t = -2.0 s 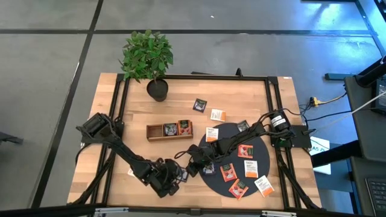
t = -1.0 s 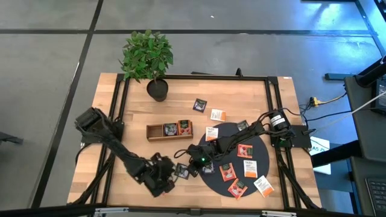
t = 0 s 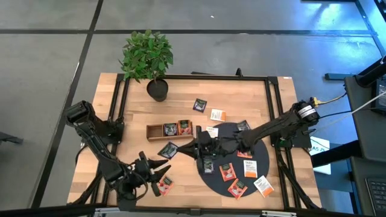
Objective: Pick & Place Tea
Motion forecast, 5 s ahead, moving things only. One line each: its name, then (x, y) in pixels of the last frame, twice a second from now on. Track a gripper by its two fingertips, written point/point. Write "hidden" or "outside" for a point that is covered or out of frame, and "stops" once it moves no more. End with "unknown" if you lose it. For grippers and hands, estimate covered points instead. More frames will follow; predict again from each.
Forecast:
dark tea packet: (168, 151) (169, 153) (169, 154) (169, 156) (173, 151) (188, 145) (193, 143) (192, 142) (190, 138) (176, 132) (171, 128)
robot's left gripper: (169, 160)/(171, 165) (175, 155)/(179, 161) (175, 153)/(177, 157) (176, 155)/(176, 156) (178, 153)/(179, 154) (193, 149)/(193, 149) (197, 146)/(197, 146) (196, 143)/(197, 144) (187, 145)/(188, 147) (168, 139)/(169, 140) (168, 142)/(169, 143)
robot's right gripper: (177, 150)/(177, 150) (177, 153)/(177, 153) (177, 153)/(177, 153) (177, 157)/(177, 156) (187, 159)/(185, 150) (203, 138)/(201, 128) (197, 146)/(195, 136) (195, 139)/(195, 137) (194, 132)/(194, 132) (174, 127)/(174, 127) (172, 127)/(172, 127)

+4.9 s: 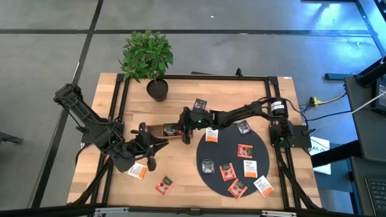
white and orange tea packet: (138, 171) (138, 171) (138, 171) (138, 171) (138, 171) hidden hidden hidden hidden hidden (171, 158)
robot's left gripper: (168, 141)/(169, 143) (169, 141)/(169, 143) (165, 150)/(166, 151) (143, 166)/(144, 166) (142, 166)/(143, 167) (136, 168)/(142, 170) (136, 168)/(143, 170) (150, 172)/(156, 176) (168, 159)/(169, 166) (170, 156)/(171, 163) (168, 154)/(171, 161)
robot's right gripper: (171, 127)/(171, 127) (172, 127)/(172, 126) (171, 120)/(172, 116) (172, 136)/(171, 132) (172, 141)/(171, 136) (172, 141)/(171, 136) (173, 142)/(173, 137) (175, 144)/(173, 140) (179, 149)/(177, 145) stops

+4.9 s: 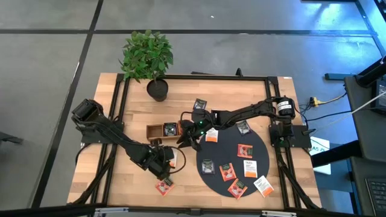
white and orange tea packet: (171, 158) (171, 158) (171, 158) (170, 158) (170, 159) (170, 159) (172, 160) (174, 162) (178, 164) (181, 165) (183, 164)
robot's left gripper: (168, 154)/(170, 161) (168, 154)/(171, 161) (168, 154)/(171, 161) (169, 154)/(170, 161) (171, 160)/(173, 167) (167, 160)/(169, 167) (166, 158)/(168, 165) (172, 163)/(172, 170) (178, 163)/(178, 170) stops
robot's right gripper: (178, 147)/(177, 143) (178, 147)/(177, 143) (178, 147)/(177, 143) (178, 147)/(177, 143) (178, 147)/(177, 144) (178, 152)/(178, 148) (179, 151)/(181, 148) (182, 155)/(184, 152) (185, 160)/(187, 156) (182, 159)/(183, 156) (189, 156)/(191, 153)

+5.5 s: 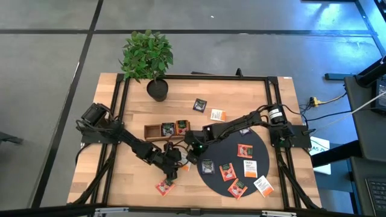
white and orange tea packet: (184, 162) (185, 161) (186, 160) (180, 151) (170, 135) (170, 135) (172, 131) (176, 138) (177, 149) (179, 156) (181, 157)
robot's left gripper: (181, 159)/(182, 166) (181, 159)/(182, 165) (181, 158)/(182, 165) (176, 160)/(177, 167) (166, 140)/(167, 147) (162, 128)/(164, 134) (167, 123)/(169, 129) (169, 126)/(170, 132) (175, 136)/(176, 141) (180, 140)/(180, 145) (182, 142)/(182, 148)
robot's right gripper: (191, 159)/(193, 156) (191, 160)/(193, 157) (192, 157)/(192, 157) (187, 148)/(187, 148) (175, 128)/(175, 128) (178, 130)/(178, 130) (177, 124)/(177, 124) (182, 137)/(182, 137) (183, 145)/(183, 145) (185, 149)/(185, 149) (185, 151)/(185, 151)

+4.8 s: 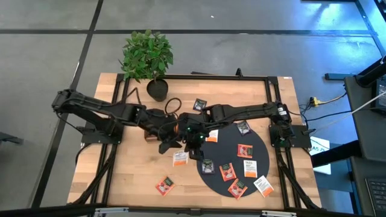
white and orange tea packet: (181, 158) (180, 156) (180, 152) (182, 152) (182, 151) (177, 146) (166, 138) (154, 130) (154, 126) stops
robot's left gripper: (181, 141)/(182, 147) (181, 143)/(181, 148) (179, 143)/(180, 148) (179, 144)/(179, 150) (180, 145)/(180, 147) (177, 146)/(177, 146) (164, 134)/(164, 134) (154, 127)/(154, 127) (153, 121)/(153, 121) (153, 120)/(153, 120) (154, 116)/(156, 118)
robot's right gripper: (186, 152)/(186, 152) (185, 148)/(185, 148) (185, 146)/(185, 146) (187, 145)/(187, 145) (187, 146)/(187, 145) (186, 144)/(185, 142) (199, 127)/(199, 122) stops

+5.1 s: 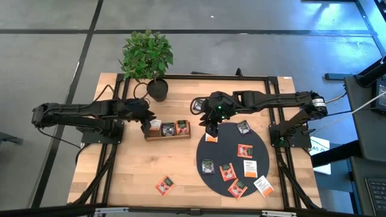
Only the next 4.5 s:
robot's left gripper: (155, 115)/(157, 118) (158, 116)/(159, 120) (158, 117)/(159, 121) (150, 119)/(151, 123) (151, 123)/(152, 127) (151, 126)/(152, 129) (151, 128)/(153, 131) (150, 131)/(152, 134) (151, 131)/(152, 134) (154, 131)/(154, 131)

